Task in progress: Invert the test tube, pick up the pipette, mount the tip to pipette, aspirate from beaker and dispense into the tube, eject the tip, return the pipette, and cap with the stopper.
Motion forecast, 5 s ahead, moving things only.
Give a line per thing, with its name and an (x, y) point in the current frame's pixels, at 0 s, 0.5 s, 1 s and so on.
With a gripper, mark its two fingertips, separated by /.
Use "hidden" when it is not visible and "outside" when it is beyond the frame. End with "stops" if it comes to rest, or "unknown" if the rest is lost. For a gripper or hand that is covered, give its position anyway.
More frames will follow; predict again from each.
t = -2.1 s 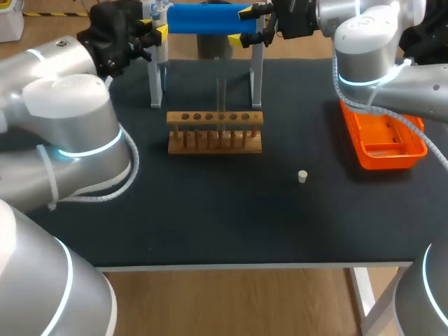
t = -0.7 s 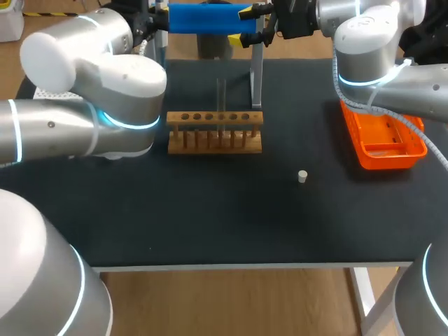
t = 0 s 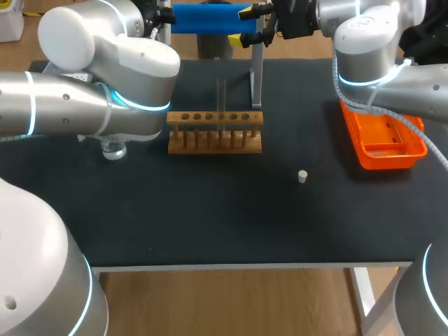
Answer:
robot's left gripper: (161, 8)/(169, 9) (162, 7)/(171, 8) (163, 9)/(172, 10) (162, 14)/(170, 15) (161, 16)/(170, 16) (163, 18)/(171, 18) (156, 15)/(180, 15) outside outside/(192, 7) (176, 20)/(196, 39) (192, 44)/(201, 67)

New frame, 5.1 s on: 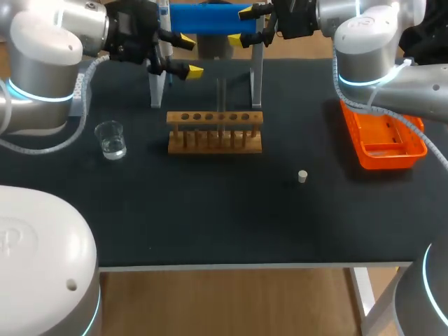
robot's left gripper: (196, 46)/(202, 70) (204, 59)/(208, 83) (211, 67)/(217, 90) (218, 75)/(225, 99) (221, 78)/(229, 102) (226, 83)/(235, 106) (229, 84)/(236, 107) stops
robot's right gripper: (227, 39)/(236, 17) (227, 39)/(236, 17) (227, 39)/(236, 17) (227, 39)/(236, 17) (227, 39)/(236, 17) (227, 39)/(236, 17) (227, 39)/(236, 17) (227, 39)/(236, 17) (227, 39)/(236, 17) (231, 41)/(241, 20) (271, 73)/(280, 51)

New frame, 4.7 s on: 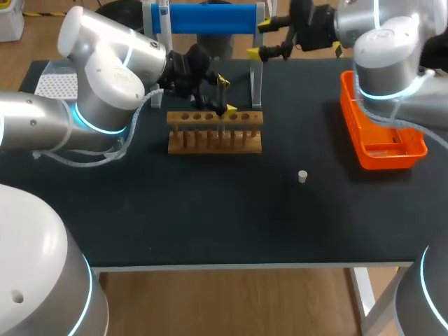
robot's right gripper: (245, 52)/(254, 30) (288, 90)/(297, 68) (315, 138)/(323, 113) (310, 172)/(320, 149) (301, 183)/(313, 160) (296, 185)/(308, 164) (295, 183)/(305, 167) (296, 181)/(303, 170) stops

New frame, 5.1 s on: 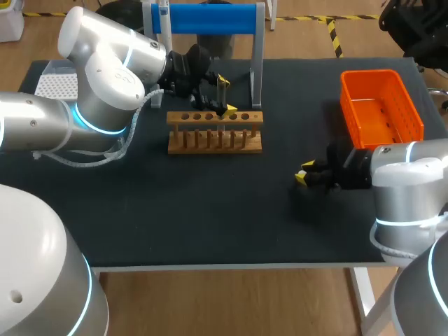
small white stopper: (302, 176) (301, 176) (295, 168) (288, 130) (277, 97) (262, 81) (249, 75) (237, 73) (229, 72) (225, 74) (223, 76)
robot's right gripper: (295, 178)/(300, 170) (297, 176)/(299, 172) (291, 167)/(294, 163) (285, 128)/(286, 123) (274, 93)/(274, 88) (256, 79)/(256, 74) (244, 72)/(243, 68) (230, 72)/(229, 68) (222, 70)/(222, 66) (218, 71)/(218, 67) (216, 74)/(216, 70)

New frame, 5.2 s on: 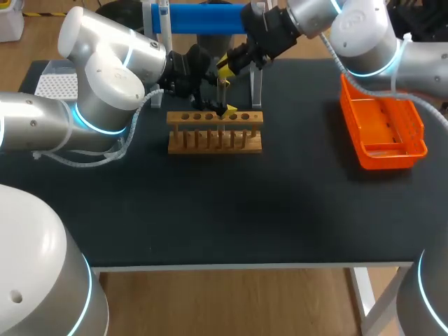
robot's right gripper: (216, 75)/(216, 71) (217, 76)/(216, 72) (216, 73)/(215, 69) (216, 75)/(216, 71) (216, 77)/(216, 73) (216, 78)/(216, 74) (216, 81)/(216, 77) (218, 83)/(217, 70) (228, 82)/(225, 59) (228, 75)/(226, 67) (222, 71)/(222, 71)

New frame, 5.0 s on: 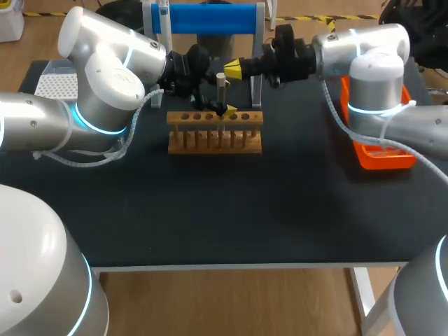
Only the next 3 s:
robot's right gripper: (222, 71)/(222, 71) (217, 71)/(217, 71) (215, 73)/(215, 73) (213, 75)/(213, 75) (214, 70)/(214, 70) (230, 64)/(229, 58) (270, 81)/(269, 58)

